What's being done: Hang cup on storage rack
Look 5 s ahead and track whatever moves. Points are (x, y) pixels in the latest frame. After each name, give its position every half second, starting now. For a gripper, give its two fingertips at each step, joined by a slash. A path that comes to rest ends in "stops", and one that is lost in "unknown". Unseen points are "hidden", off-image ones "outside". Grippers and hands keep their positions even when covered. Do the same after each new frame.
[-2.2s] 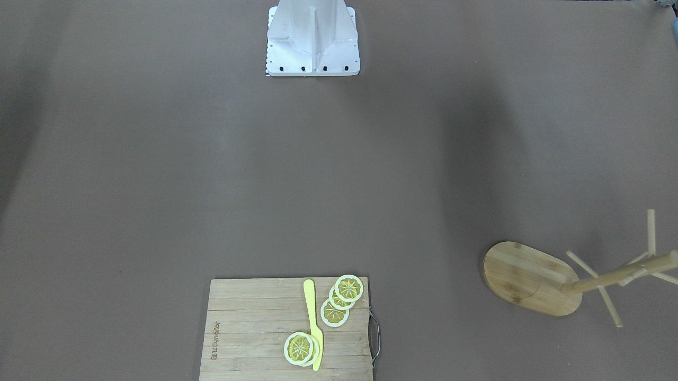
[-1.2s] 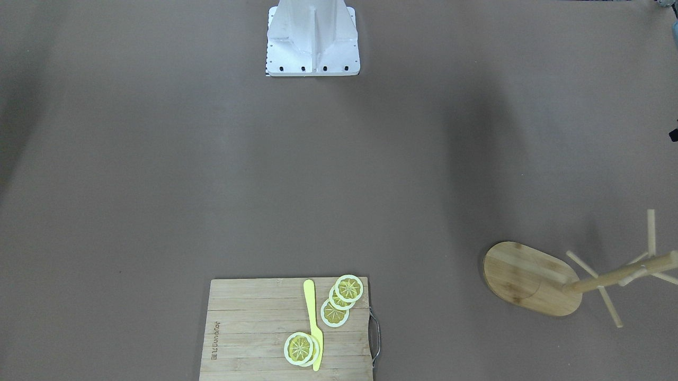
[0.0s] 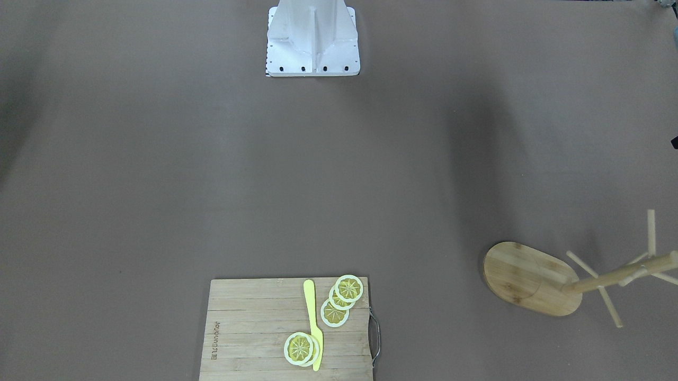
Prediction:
blue mug: hidden hidden hidden hidden hidden (113, 246) (200, 213) (286, 180) (322, 166) stops
robot's left gripper: outside/(674, 147) outside/(673, 148) outside/(673, 149) outside/(673, 148) outside/(673, 148) outside/(673, 149) outside/(673, 151) outside/(670, 152) outside/(661, 154) (648, 166)/(612, 153) (553, 173)/(521, 151)
robot's right gripper: outside outside outside outside outside (92, 251)/(90, 252) (233, 211)/(231, 211) (296, 164)/(294, 164) (301, 157)/(298, 157) (305, 158)/(277, 156) (229, 193)/(187, 191)

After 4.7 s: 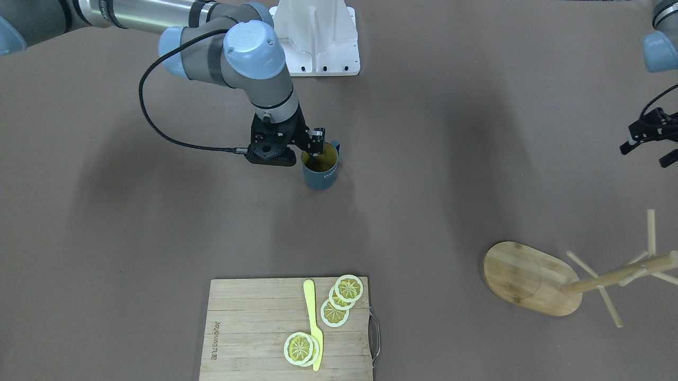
blue mug: (321, 166) (321, 166) (321, 166) (321, 166) (321, 166) (321, 166) (321, 166) (319, 166) (317, 166) (321, 172) (357, 202)
robot's left gripper: (616, 168)/(582, 152) (518, 176)/(487, 153) (438, 168)/(408, 144) (388, 150)/(360, 126) (369, 150)/(342, 128) (358, 155)/(332, 133) (346, 157)/(320, 137) (347, 161)/(323, 143) (336, 160)/(322, 148) (328, 158)/(322, 153) (362, 189)/(355, 183)
robot's right gripper: (288, 168)/(253, 165) (200, 202)/(158, 201) (161, 215)/(117, 214) (114, 231)/(68, 232) (102, 236)/(55, 238) (101, 237)/(53, 239) (98, 238)/(50, 239) (97, 237)/(49, 239) stops

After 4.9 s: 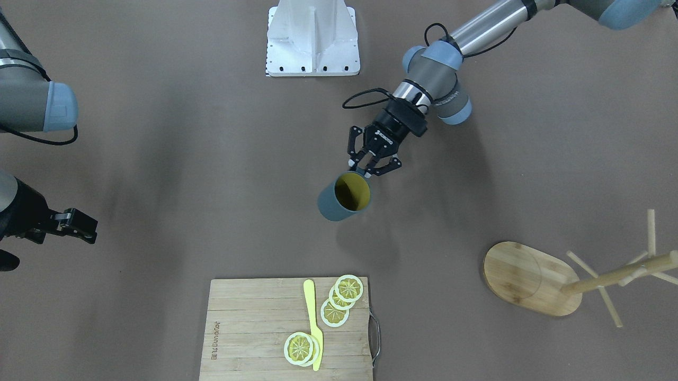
blue mug: (344, 196) (451, 247) (516, 266) (576, 281) (596, 279) (604, 277) (610, 276) (611, 279) (612, 282) stops
robot's left gripper: (353, 183)/(346, 178) (450, 226)/(445, 222) (519, 242)/(522, 242) (566, 255)/(576, 258) (588, 251)/(600, 254) (597, 253)/(610, 256) (603, 248)/(616, 252) (587, 230)/(636, 240) (594, 205)/(623, 206) (634, 193)/(635, 183) outside/(658, 199)
robot's right gripper: (93, 238)/(45, 240) (91, 239)/(42, 240) (90, 240)/(41, 241) (90, 241)/(42, 243) (91, 242)/(43, 245) (90, 243)/(41, 245) (90, 243)/(41, 246) (91, 244)/(42, 247) (90, 244)/(42, 247) (88, 246)/(39, 248) (58, 258)/(5, 261)

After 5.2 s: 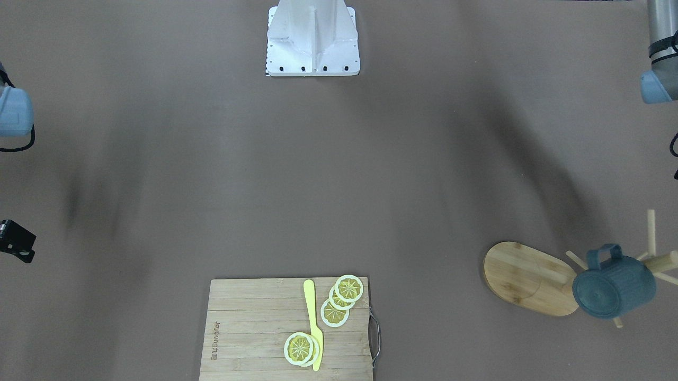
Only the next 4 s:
robot's left gripper: outside outside outside (676, 171)/(644, 168) outside/(651, 168) outside/(650, 166) outside/(650, 141) outside/(649, 133) outside/(650, 133)
robot's right gripper: (32, 259)/outside outside outside outside outside stops

